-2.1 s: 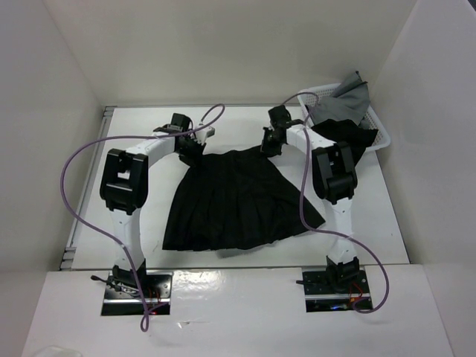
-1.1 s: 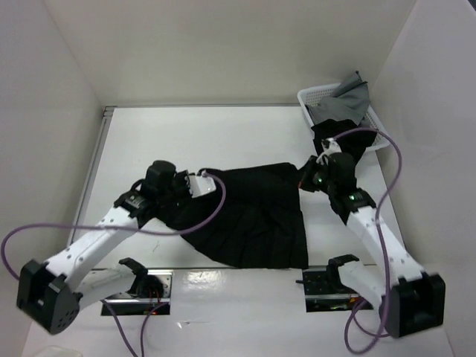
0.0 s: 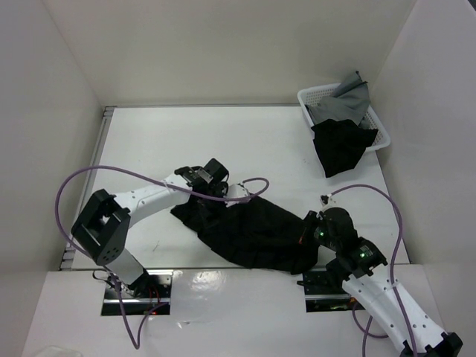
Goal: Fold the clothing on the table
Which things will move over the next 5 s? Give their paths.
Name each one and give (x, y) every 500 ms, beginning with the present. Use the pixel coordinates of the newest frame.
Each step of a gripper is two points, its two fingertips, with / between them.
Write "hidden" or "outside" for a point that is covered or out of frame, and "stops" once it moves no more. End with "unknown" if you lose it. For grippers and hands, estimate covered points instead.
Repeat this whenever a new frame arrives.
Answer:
black pleated skirt: (246, 230) (246, 230) (246, 230) (246, 230) (232, 218) (220, 217) (209, 224) (209, 224) (214, 219) (224, 209) (229, 206)
robot's left gripper: (213, 210)/(218, 228) (205, 218)/(212, 233) (208, 217)/(215, 230) (212, 229)/(212, 229) (188, 192)/(188, 192) (170, 208)/(170, 208) (165, 211)/(165, 211) (164, 213)/(164, 213) (153, 194)/(163, 204) (186, 187)/(195, 200) (197, 194)/(206, 207)
robot's right gripper: (286, 233)/(287, 234) (287, 234)/(287, 235) (286, 236)/(287, 236) (287, 236)/(287, 236) (257, 190)/(257, 190) (240, 233)/(240, 233) (238, 271)/(259, 264) (239, 234)/(239, 234) (245, 226)/(245, 226) (262, 190)/(263, 190) (260, 201)/(282, 211)

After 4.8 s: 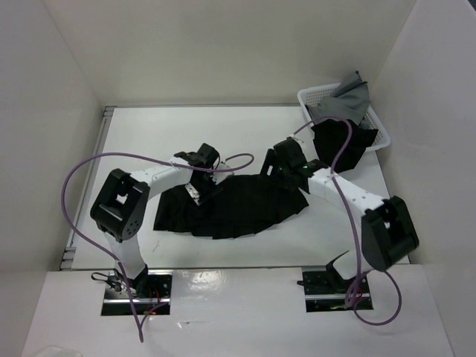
black pleated skirt: (229, 205) (228, 207) (229, 206) (231, 205) (233, 204) (228, 208) (217, 220) (215, 225) (216, 225) (215, 226) (210, 230)
robot's left gripper: (193, 191)/(202, 205) (199, 196)/(208, 209) (201, 197)/(210, 210) (204, 186)/(215, 201) (175, 190)/(189, 202) (186, 205)/(188, 206) (192, 208)/(192, 208) stops
robot's right gripper: (260, 177)/(279, 184) (265, 215)/(285, 227) (264, 201)/(279, 215) (276, 206)/(276, 206) (286, 197)/(286, 197) (240, 195)/(240, 195) (194, 230)/(203, 223) (166, 240)/(186, 220) (232, 213)/(259, 209) (229, 229)/(247, 226) (179, 220)/(179, 220)

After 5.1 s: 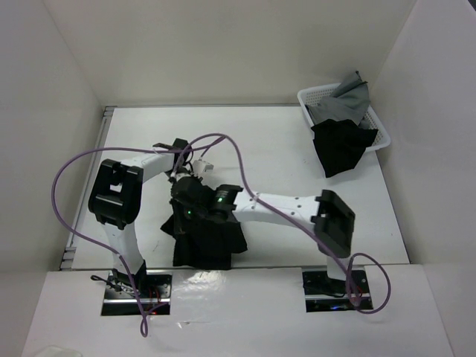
black pleated skirt: (206, 232) (207, 230) (207, 225) (207, 227) (207, 227) (205, 225) (222, 195) (231, 182) (231, 189) (230, 198) (229, 197)
robot's left gripper: (190, 207)/(190, 207) (190, 207)/(190, 207) (178, 192)/(189, 198) (151, 142)/(168, 152) (178, 208)/(188, 226) (171, 204)/(181, 215) (179, 198)/(190, 209) (186, 181)/(198, 192) (181, 168)/(194, 178) (183, 164)/(197, 178) (190, 178)/(200, 190)
robot's right gripper: (176, 230)/(176, 230) (184, 213)/(184, 213) (180, 204)/(196, 206) (178, 189)/(198, 191) (238, 225)/(257, 233) (221, 229)/(242, 236) (238, 213)/(238, 213) (256, 185)/(256, 185) (249, 202)/(252, 202) (247, 193)/(264, 193) (256, 174)/(259, 174)

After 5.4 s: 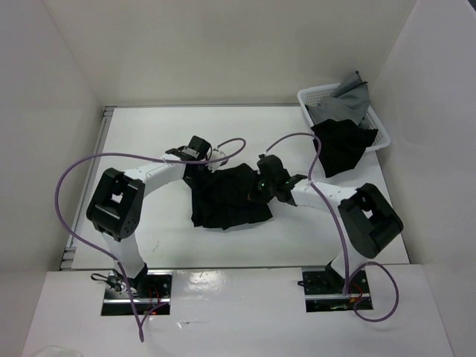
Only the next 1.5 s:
robot's left gripper: (192, 182)/(202, 192) (186, 157)/(201, 170) (138, 132)/(163, 141) (106, 175)/(133, 177)
robot's right gripper: (243, 198)/(243, 198) (242, 184)/(249, 185) (305, 157)/(326, 170) (309, 178)/(328, 191)

